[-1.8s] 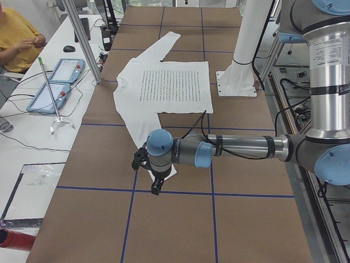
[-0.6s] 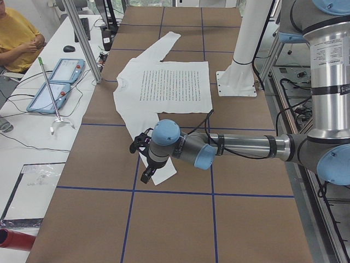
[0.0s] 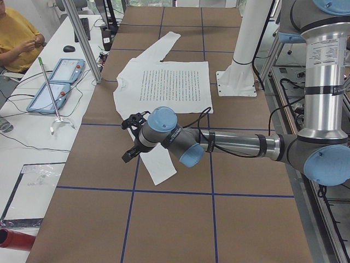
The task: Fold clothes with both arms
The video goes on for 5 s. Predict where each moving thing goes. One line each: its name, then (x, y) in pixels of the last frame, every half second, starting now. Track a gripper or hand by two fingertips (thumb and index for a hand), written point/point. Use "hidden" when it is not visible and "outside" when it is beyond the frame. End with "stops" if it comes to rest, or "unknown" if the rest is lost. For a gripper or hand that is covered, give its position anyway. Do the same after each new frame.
hand on the left: (33, 41)/(36, 44) (32, 41)/(35, 44) (31, 41)/(34, 45) outside outside outside outside outside outside outside (37, 52)/(41, 53)
robot's right gripper: (175, 3)/outside (173, 16)/(173, 11) (171, 30)/(172, 26) (169, 35)/(169, 31) (169, 35)/(170, 32) (170, 35)/(170, 34) (169, 31)/(169, 31) (162, 26)/(162, 26) (151, 26)/(151, 26) (142, 32)/(142, 32) (135, 42)/(135, 42)

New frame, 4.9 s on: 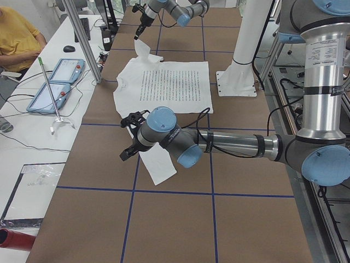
hand on the left: (37, 51)/(41, 53) (37, 52)/(41, 54) (37, 52)/(40, 54) (37, 52)/(40, 54) (37, 52)/(41, 53) (37, 50)/(41, 52) (37, 46)/(41, 48) (38, 45)/(42, 47) stops
robot's left gripper: (125, 158)/(142, 147) (128, 161)/(144, 150) (129, 166)/(145, 155) (129, 168)/(145, 156) (129, 168)/(145, 156) (126, 164)/(142, 153) (129, 161)/(143, 148) (146, 156)/(157, 142) (157, 161)/(165, 148) (164, 172)/(172, 160) (170, 175)/(177, 164)
robot's right gripper: (136, 40)/(136, 40) (137, 56)/(137, 55) (137, 70)/(137, 70) (143, 77)/(143, 77) (143, 79)/(145, 75) (140, 70)/(144, 63) (145, 41)/(147, 35) (159, 20)/(157, 14) (165, 15)/(163, 10) stops

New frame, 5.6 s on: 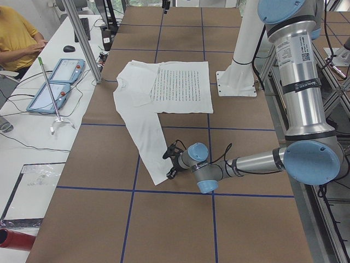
white long-sleeve shirt: (157, 99) (157, 98) (158, 98) (158, 95) (159, 93) (161, 91) (163, 89) stops
hand on the left: (40, 44)/(44, 47) (39, 45)/(43, 47) (38, 46)/(42, 48) (38, 47)/(42, 50) (37, 47)/(41, 50) (37, 46)/(41, 49) (36, 46)/(40, 49) (36, 45)/(40, 48) (27, 33)/(31, 35) (18, 21)/(22, 24) outside
robot's left gripper: (168, 175)/(174, 166) (169, 170)/(171, 168) (167, 162)/(167, 161) (149, 135)/(150, 134) (134, 100)/(134, 100) (138, 71)/(138, 71) (153, 64)/(153, 64) (163, 63)/(163, 63) (165, 64)/(168, 57) (150, 75)/(158, 66) (131, 96)/(143, 89)
robot's right gripper: (166, 15)/(163, 10) (165, 15)/(163, 10) (165, 15)/(163, 10) (165, 15)/(163, 10) (165, 15)/(163, 10) (165, 15)/(163, 10) (165, 15)/(163, 10) (165, 16)/(163, 10) (163, 17)/(161, 12) (156, 35)/(156, 29) (157, 51)/(158, 44)

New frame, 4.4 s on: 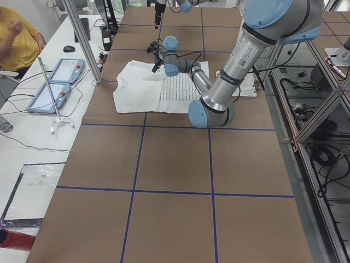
hand on the left: (18, 21)/(22, 24) outside outside (37, 47)/(41, 50) (38, 48)/(41, 50) (38, 48)/(42, 50) (37, 48)/(41, 50) stops
robot's left gripper: (154, 71)/(161, 62) (134, 91)/(146, 84) (126, 105)/(140, 99) (126, 107)/(140, 101) (126, 107)/(140, 101) (126, 107)/(140, 101) (126, 107)/(140, 101) (127, 106)/(140, 99) (140, 101)/(151, 92) (168, 103)/(174, 92) (193, 108)/(195, 96)
robot's right gripper: (157, 30)/(156, 25) (157, 47)/(158, 40) (155, 66)/(157, 57) (155, 76)/(158, 67) (158, 79)/(160, 69) (156, 71)/(156, 59) (144, 56)/(142, 45) (148, 53)/(147, 44) (168, 45)/(169, 38) (185, 48)/(186, 43) (194, 49)/(195, 43)

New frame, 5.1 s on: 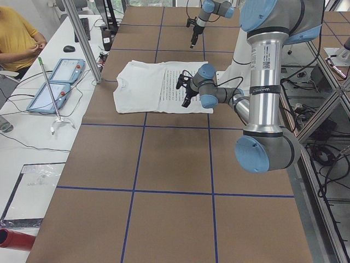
robot's left gripper: (196, 108)/(198, 97) (204, 112)/(204, 102) (206, 112)/(207, 107) (209, 112)/(209, 108) (210, 113)/(211, 109) (209, 111)/(209, 111) (207, 106)/(207, 106) (207, 99)/(207, 99) (206, 97)/(206, 97) stops
robot's right gripper: (195, 49)/(195, 43) (196, 52)/(196, 45) (196, 52)/(196, 46) (196, 52)/(196, 46) (196, 52)/(196, 46) (196, 53)/(197, 46) (198, 54)/(198, 48) (201, 57)/(201, 51) (203, 63)/(203, 58) (206, 65)/(206, 61) (207, 65)/(207, 62)

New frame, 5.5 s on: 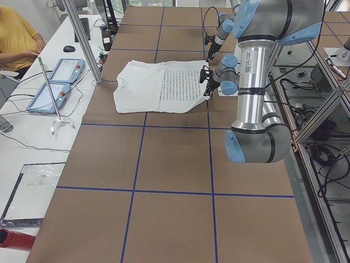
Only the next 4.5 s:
white long-sleeve shirt: (162, 87) (164, 82) (167, 78) (165, 77) (159, 79) (156, 80) (155, 80) stops
robot's left gripper: (204, 95)/(204, 95) (209, 82)/(209, 82) (206, 69)/(206, 69) (186, 68)/(186, 68) (163, 70)/(163, 70) (148, 79)/(148, 79) (142, 86)/(142, 86) (135, 93)/(135, 93) (133, 98)/(133, 98) (137, 95)/(139, 91)
robot's right gripper: (207, 62)/(207, 62) (212, 41)/(212, 40) (210, 31)/(210, 31) (196, 25)/(196, 24) (179, 30)/(179, 30) (168, 35)/(168, 35) (156, 40)/(156, 40) (146, 50)/(146, 49) (145, 51)/(145, 51) (145, 52)/(146, 48)

